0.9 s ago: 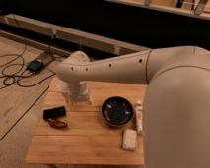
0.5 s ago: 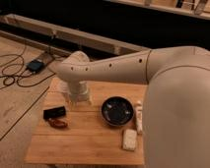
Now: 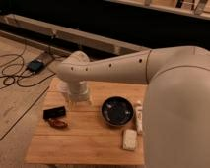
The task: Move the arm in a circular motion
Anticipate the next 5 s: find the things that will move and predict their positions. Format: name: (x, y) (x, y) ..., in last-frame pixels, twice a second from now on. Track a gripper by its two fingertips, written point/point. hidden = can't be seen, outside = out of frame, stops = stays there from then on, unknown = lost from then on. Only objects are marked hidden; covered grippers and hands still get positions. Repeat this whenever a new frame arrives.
robot's right gripper: (73, 111)/(93, 109) (73, 111)/(93, 109) (73, 111)/(93, 109) (73, 111)/(93, 109) (82, 116)/(102, 114) (107, 108)/(127, 109) (108, 87)/(127, 88) (87, 82)/(105, 80) (75, 96)/(93, 89) (83, 115)/(101, 106) (104, 112)/(124, 110)

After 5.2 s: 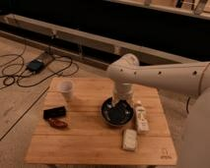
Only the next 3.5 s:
robot's right gripper: (112, 107)/(132, 107) (118, 86)/(137, 88) (97, 75)/(115, 74) (73, 85)/(91, 79) (71, 108)/(89, 99) (93, 121)/(113, 116) (116, 107)/(137, 106) (115, 97)/(134, 96)

